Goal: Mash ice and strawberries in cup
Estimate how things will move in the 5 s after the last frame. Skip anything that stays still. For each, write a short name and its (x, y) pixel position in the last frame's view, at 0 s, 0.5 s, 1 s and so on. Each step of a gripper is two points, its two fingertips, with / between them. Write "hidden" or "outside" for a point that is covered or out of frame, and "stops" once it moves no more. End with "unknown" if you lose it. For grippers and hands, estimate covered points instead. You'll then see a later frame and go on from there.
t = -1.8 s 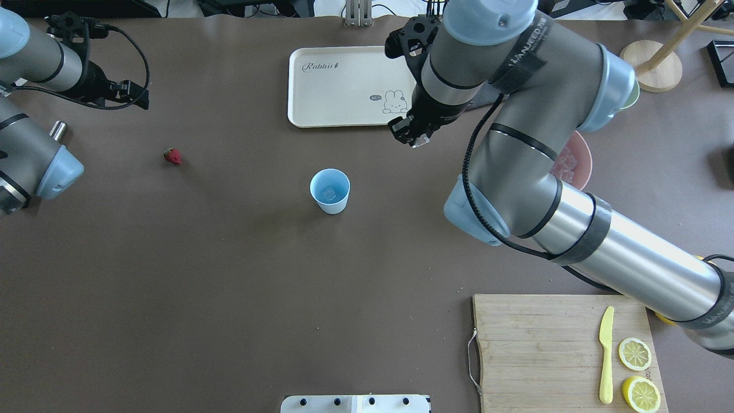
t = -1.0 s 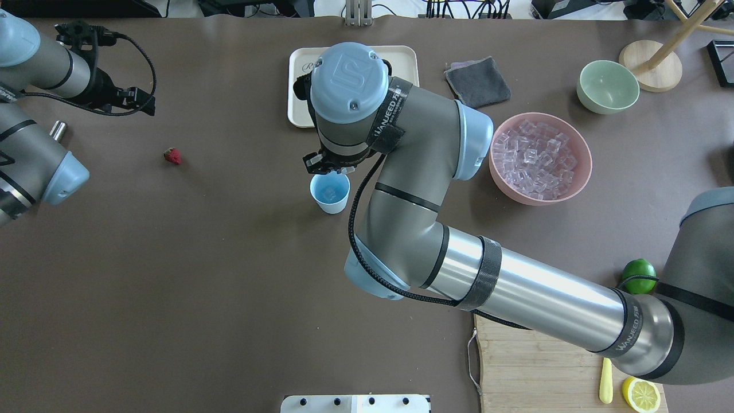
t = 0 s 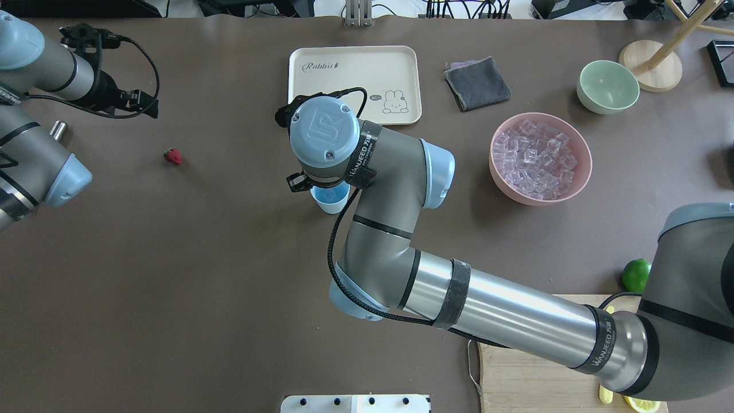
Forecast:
red strawberry: (172, 156) (172, 156) (172, 156) (172, 156) (172, 156) (170, 155) (171, 154) (212, 129) (263, 140) (319, 170) (333, 188)
robot's left gripper: (115, 110)/(155, 114) (130, 111)/(169, 116) (161, 137)/(198, 144) (155, 153)/(193, 160) (152, 153)/(187, 159) (161, 151)/(177, 154) (166, 147)/(180, 149) (200, 117)/(215, 119) (276, 140)/(291, 140) (323, 170)/(339, 171) (324, 178)/(340, 179)
robot's right gripper: (320, 180)/(332, 175) (321, 159)/(360, 145) (453, 88)/(493, 69) (670, 59)/(699, 34) outside outside outside outside outside outside outside

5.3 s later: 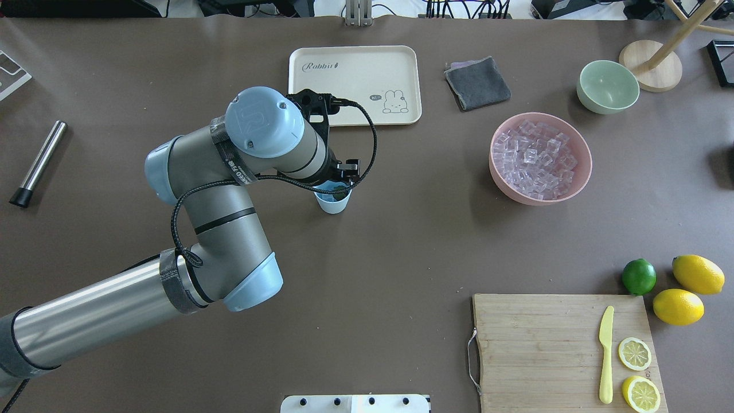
steel muddler with black tip: (39, 164) (39, 164) (39, 164) (39, 164) (39, 164) (39, 164) (39, 164) (48, 154) (93, 109) (139, 63) (210, 39)
robot's left gripper: (322, 180)/(344, 181) (259, 161)/(302, 161) (109, 117)/(152, 125) (15, 121)/(57, 132) (9, 130)/(50, 140) (15, 141)/(54, 151) (23, 152)/(57, 162) (33, 157)/(52, 162) (64, 121)/(76, 123) (136, 43)/(149, 44) (205, 27)/(220, 27)

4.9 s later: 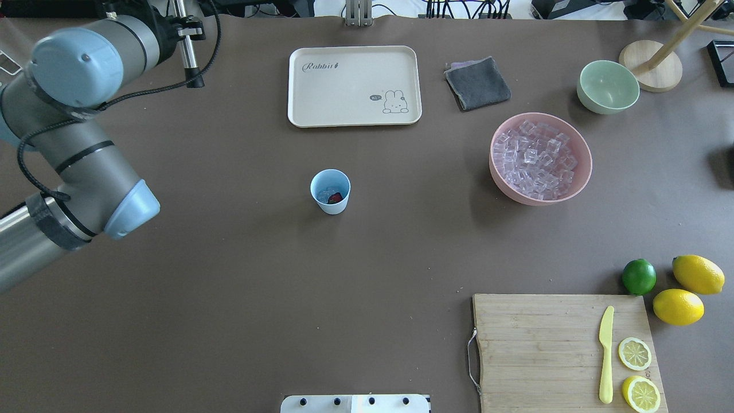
steel muddler with black tip: (188, 34) (260, 66) (296, 104) (319, 129) (332, 144) (333, 148) (332, 147) (332, 141) (340, 131) (336, 136) (337, 137)
robot's left gripper: (188, 22)/(202, 23) (258, 66)/(274, 67) (290, 104)/(306, 106) (313, 127)/(328, 128) (329, 143)/(344, 145) (329, 148)/(344, 149) (329, 138)/(344, 140) (325, 141)/(338, 143) (336, 130)/(350, 132) (330, 135)/(345, 137) (329, 143)/(343, 144)

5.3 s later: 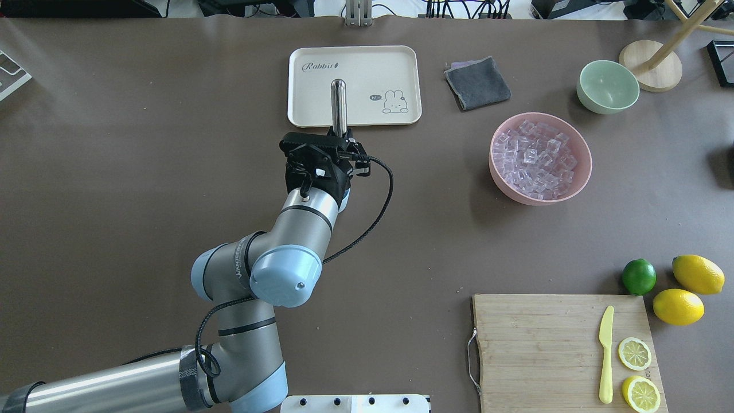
steel muddler with black tip: (341, 132) (247, 109) (153, 87) (64, 131) (42, 154) (51, 161) (57, 166) stops
robot's left gripper: (334, 130)/(348, 131) (300, 69)/(315, 70) (164, 71)/(176, 71) (62, 127)/(75, 128) (40, 152)/(54, 154) (24, 152)/(62, 158) outside outside outside outside outside

